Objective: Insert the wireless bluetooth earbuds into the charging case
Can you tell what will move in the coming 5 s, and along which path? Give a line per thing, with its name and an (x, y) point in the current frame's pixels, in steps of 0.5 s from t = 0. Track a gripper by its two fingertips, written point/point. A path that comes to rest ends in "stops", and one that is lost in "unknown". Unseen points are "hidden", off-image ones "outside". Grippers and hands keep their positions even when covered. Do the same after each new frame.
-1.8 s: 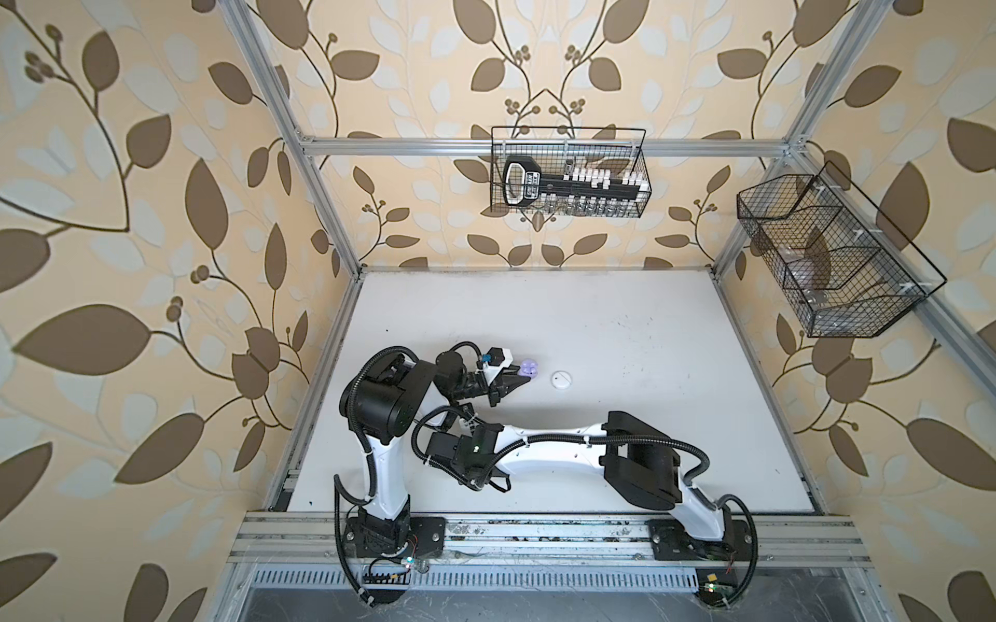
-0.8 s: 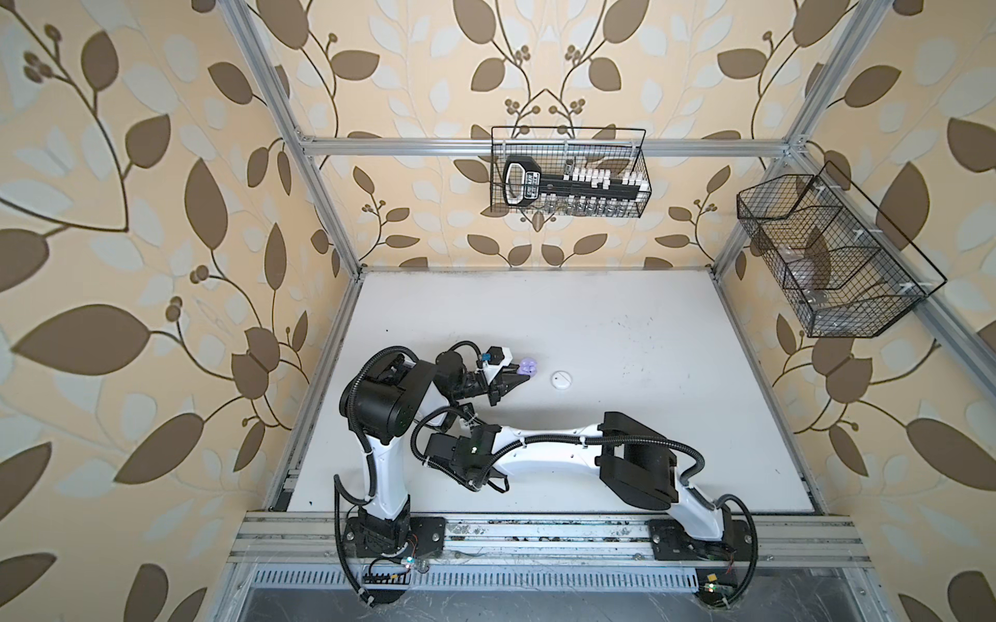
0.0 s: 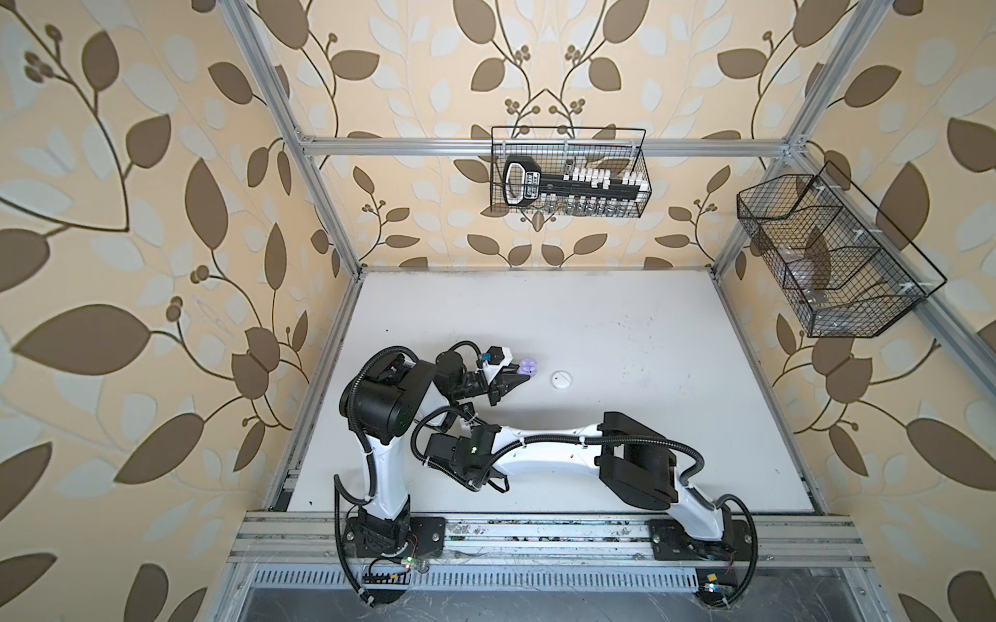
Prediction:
robot's right gripper: (477, 457)/(483, 455) (485, 455)/(490, 453) (498, 442)/(504, 441) (512, 416)/(519, 416) (524, 385)/(531, 385) (526, 362)/(532, 363) stops

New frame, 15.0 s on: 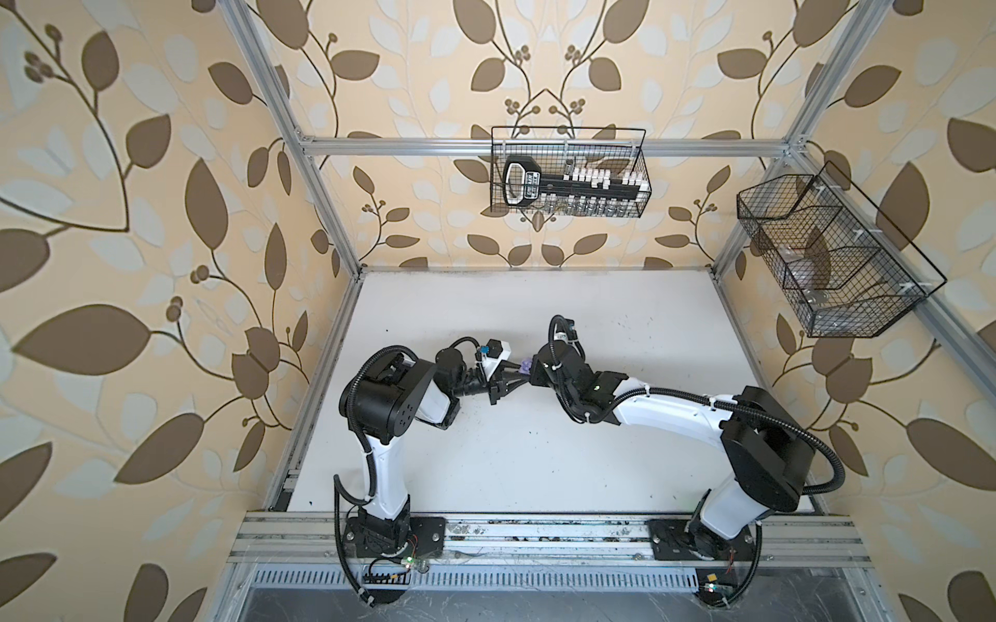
purple charging case: (528, 365) (528, 365) (528, 365) (528, 366) (528, 367) (529, 369) (532, 374) (536, 384) (540, 390) stops
robot's left gripper: (528, 371)/(531, 377) (528, 370)/(531, 377) (528, 370)/(531, 377) (528, 371)/(531, 377) (529, 371)/(531, 377) (529, 372)/(531, 379) (530, 376)/(532, 383) (538, 387)/(538, 395) stops
robot's right gripper: (534, 358)/(540, 359) (530, 359)/(538, 360) (527, 362)/(536, 363) (523, 363)/(531, 364) (527, 358)/(536, 359) (536, 354)/(546, 356) (533, 345)/(543, 347) (524, 352)/(534, 354) (520, 364)/(529, 366) (524, 376)/(533, 378) (525, 381)/(534, 382)

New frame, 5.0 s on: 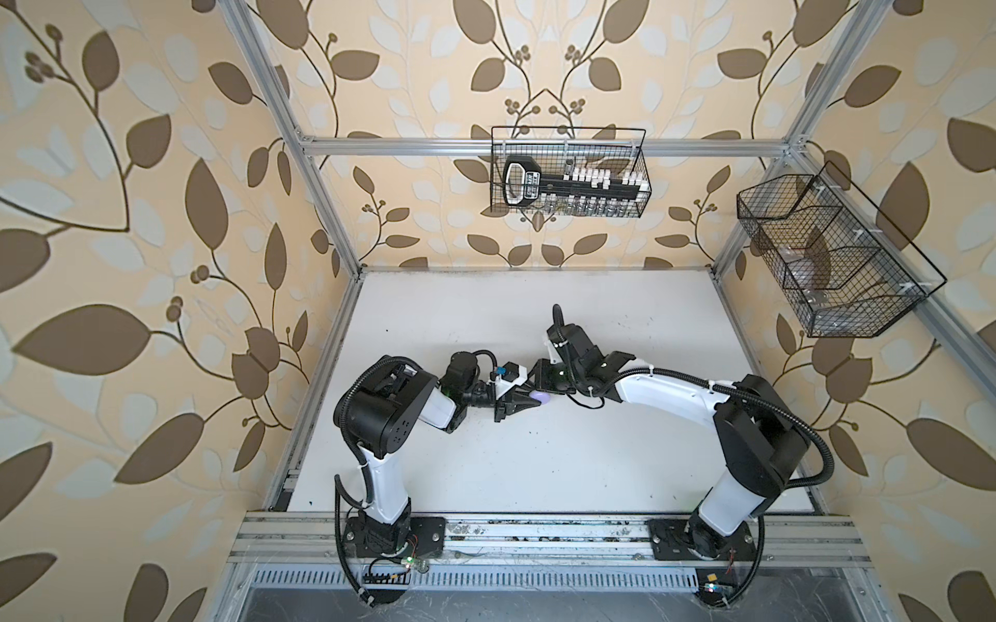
robot's left gripper: (538, 394)/(539, 402) (537, 395)/(538, 403) (540, 371)/(544, 379) (536, 376)/(540, 383) (528, 368)/(535, 377) (487, 352)/(504, 363) (426, 352)/(456, 357) (409, 364)/(444, 367) stops
robot's right gripper: (525, 381)/(534, 382) (523, 379)/(533, 381) (555, 360)/(568, 364) (591, 378)/(606, 382) (615, 392)/(635, 397) (648, 381)/(689, 395) (671, 367)/(713, 384) (666, 369)/(709, 382) (651, 362)/(694, 366) (651, 361)/(690, 363) (647, 358)/(686, 358)

